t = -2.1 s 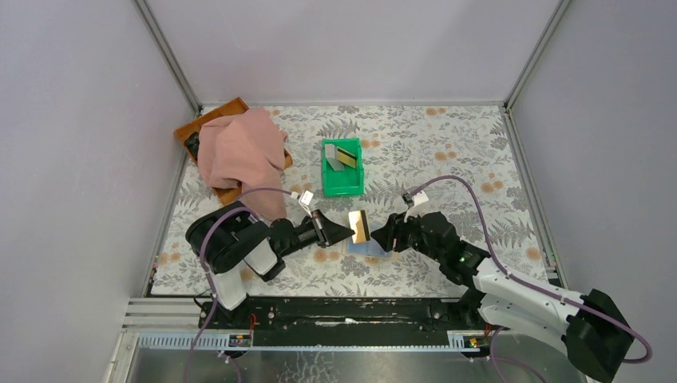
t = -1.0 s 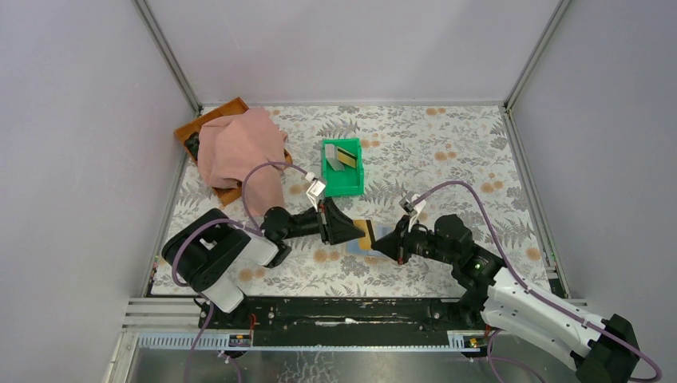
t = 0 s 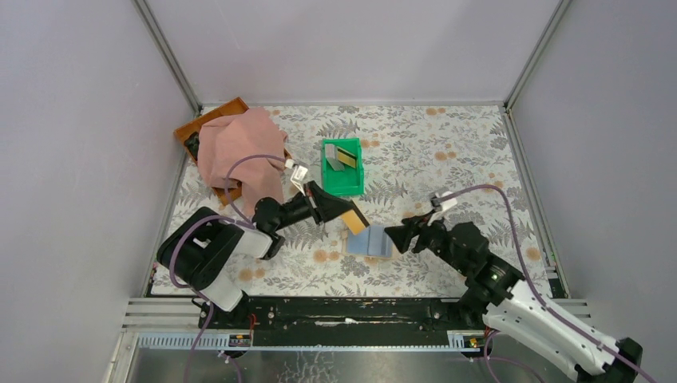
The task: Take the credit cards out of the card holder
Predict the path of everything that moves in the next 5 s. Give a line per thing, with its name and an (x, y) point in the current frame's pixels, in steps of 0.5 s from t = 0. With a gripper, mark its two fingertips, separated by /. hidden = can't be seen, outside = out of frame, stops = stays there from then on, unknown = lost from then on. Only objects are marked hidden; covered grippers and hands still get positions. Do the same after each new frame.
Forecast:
gold credit card with black stripe: (354, 219) (347, 154) (348, 157) (348, 158) (347, 158) (346, 158) (347, 160) (348, 161) hidden hidden hidden
robot's left gripper: (354, 203)/(354, 203) (341, 138)/(341, 138) (341, 141)/(341, 141) (340, 139)/(343, 138) (338, 140)/(343, 139) (348, 135)/(348, 135) (353, 142)/(353, 142) (354, 149)/(354, 149) (354, 153)/(354, 153) (349, 154)/(349, 154) (345, 155)/(345, 155)

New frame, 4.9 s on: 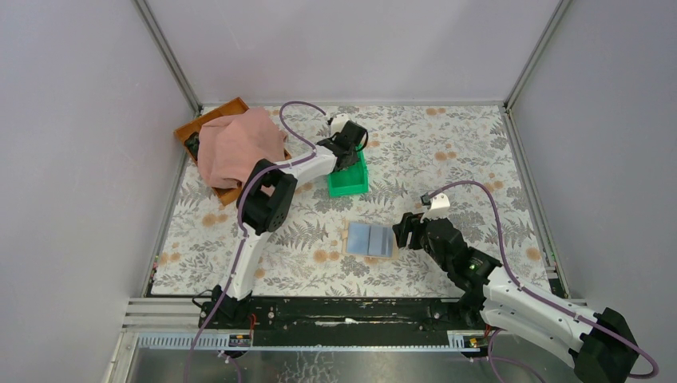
robot's left gripper: (345, 155)/(345, 155) (346, 151)/(346, 151) (352, 152)/(354, 152) (356, 216)/(356, 216) (349, 232)/(349, 232) (355, 234)/(355, 234) (356, 234)/(356, 234) (356, 234)/(356, 234) (356, 234)/(356, 234) stops
robot's right gripper: (393, 226)/(413, 221) (393, 227)/(413, 222) (393, 228)/(413, 223) (398, 234)/(398, 234) (390, 240)/(390, 240) (391, 242)/(391, 242) (396, 240)/(396, 240) (397, 245)/(397, 245) (390, 243)/(390, 243) (393, 241)/(393, 241) (382, 240)/(382, 240)

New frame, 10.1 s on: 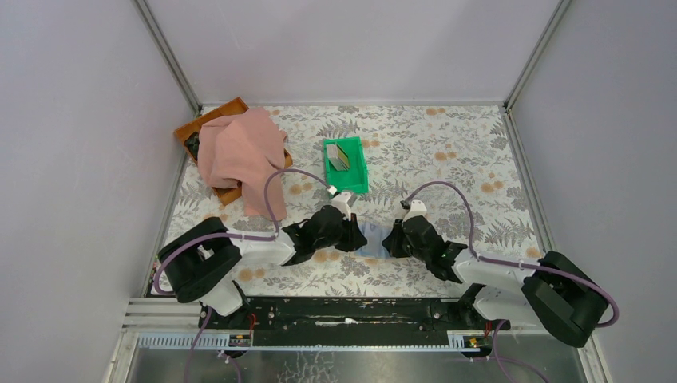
blue card holder: (378, 240) (381, 241) (382, 242) (388, 244) (393, 247) (399, 250) stops
robot's left gripper: (366, 241)/(368, 242) (374, 240)/(376, 240) (377, 240)/(379, 240) (383, 242)/(385, 242) (390, 243)/(391, 244) stops
robot's right gripper: (384, 241)/(384, 241) (387, 241)/(388, 241) (388, 240)/(399, 239) (402, 240)/(403, 240) (397, 236)/(411, 236) (394, 227)/(411, 227) (392, 230)/(410, 230) stops

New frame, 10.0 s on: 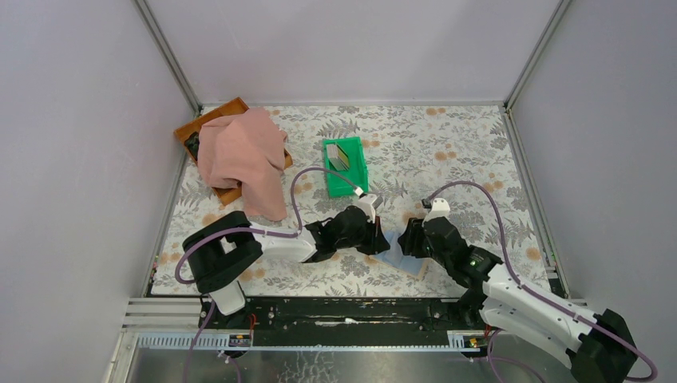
blue card holder: (401, 254) (400, 255) (399, 254) (397, 252) (397, 252) (397, 252) (393, 248) (380, 234) stops
robot's left gripper: (390, 247)/(390, 247) (404, 251)/(404, 251) (388, 239)/(399, 243) (371, 230)/(371, 230) (353, 221)/(378, 224) (343, 211)/(366, 213) (333, 207)/(358, 207) (331, 211)/(355, 212) (349, 212)/(365, 213) (362, 214)/(375, 214) (365, 222)/(380, 223)
robot's right gripper: (398, 239)/(411, 237) (404, 245)/(416, 244) (412, 247)/(423, 249) (410, 255)/(410, 255) (394, 276)/(394, 276) (414, 267)/(414, 267) (404, 248)/(404, 248) (385, 231)/(385, 231) (385, 226)/(385, 226) (384, 235)/(384, 235) (384, 235)/(384, 235)

